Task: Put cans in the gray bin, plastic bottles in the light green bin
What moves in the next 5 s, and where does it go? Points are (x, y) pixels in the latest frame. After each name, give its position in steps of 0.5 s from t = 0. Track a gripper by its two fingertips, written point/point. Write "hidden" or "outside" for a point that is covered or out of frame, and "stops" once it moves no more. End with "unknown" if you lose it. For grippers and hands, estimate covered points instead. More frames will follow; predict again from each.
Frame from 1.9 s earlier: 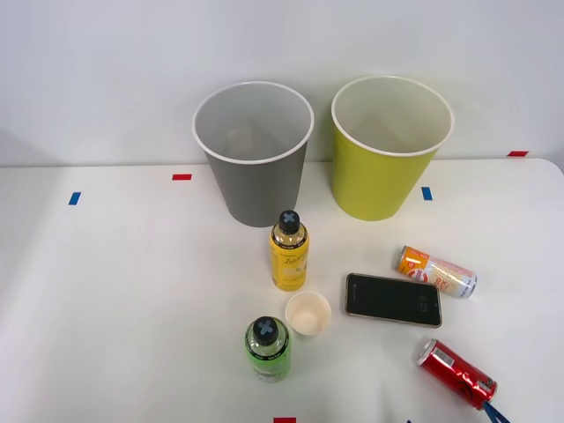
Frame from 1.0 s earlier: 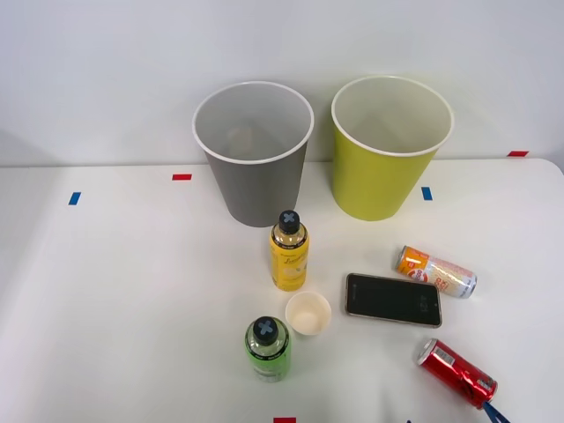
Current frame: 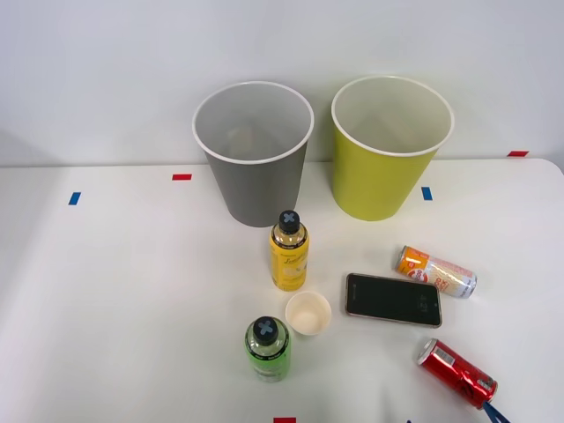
gripper with blue fingers: (409, 420)/(484, 403) (409, 420)/(484, 403) (409, 420)/(484, 403) (414, 416)/(488, 396) (425, 402)/(495, 375) (437, 396)/(501, 358) (466, 406)/(522, 363) (455, 401)/(512, 357) (439, 389)/(496, 344) (426, 378)/(481, 331) (424, 380)/(477, 335)

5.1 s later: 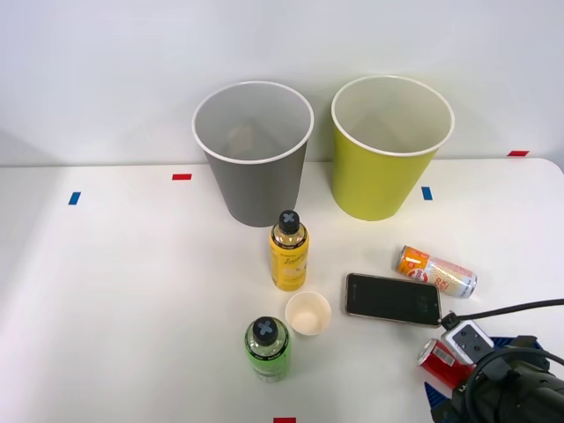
red soda can: (457, 374) (457, 374) (457, 374) (458, 374) (451, 361) (421, 306) (400, 247) (382, 187) (349, 125) (287, 77) (256, 64)
gripper with blue fingers: (425, 382)/(477, 338) (415, 381)/(467, 339) (411, 375)/(460, 338) (420, 373)/(461, 345) (427, 362)/(456, 341) (396, 304)/(430, 287) (374, 242)/(412, 230) (357, 179)/(398, 171) (323, 114)/(367, 110) (263, 67)/(301, 65) (233, 53)/(267, 48)

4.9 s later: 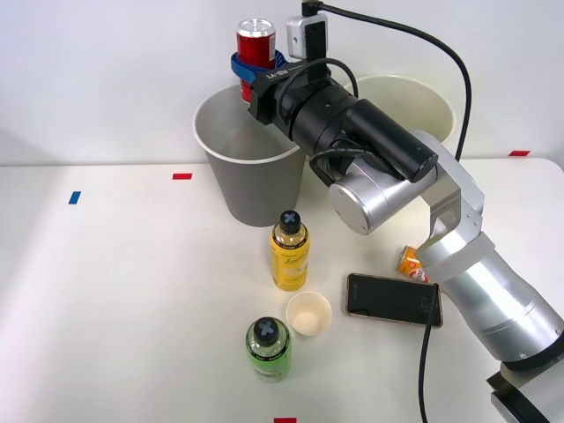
red soda can: (256, 62) (252, 79) hidden hidden hidden hidden hidden hidden hidden hidden hidden
gripper with blue fingers: (235, 54)/(269, 49) (220, 50)/(258, 39) (285, 101)/(335, 91) (356, 157)/(418, 148) (427, 212)/(501, 204) (449, 236)/(520, 241) (471, 260)/(540, 277) (453, 299)/(529, 306) (435, 338)/(519, 335) (413, 396)/(497, 386) (402, 420)/(480, 407)

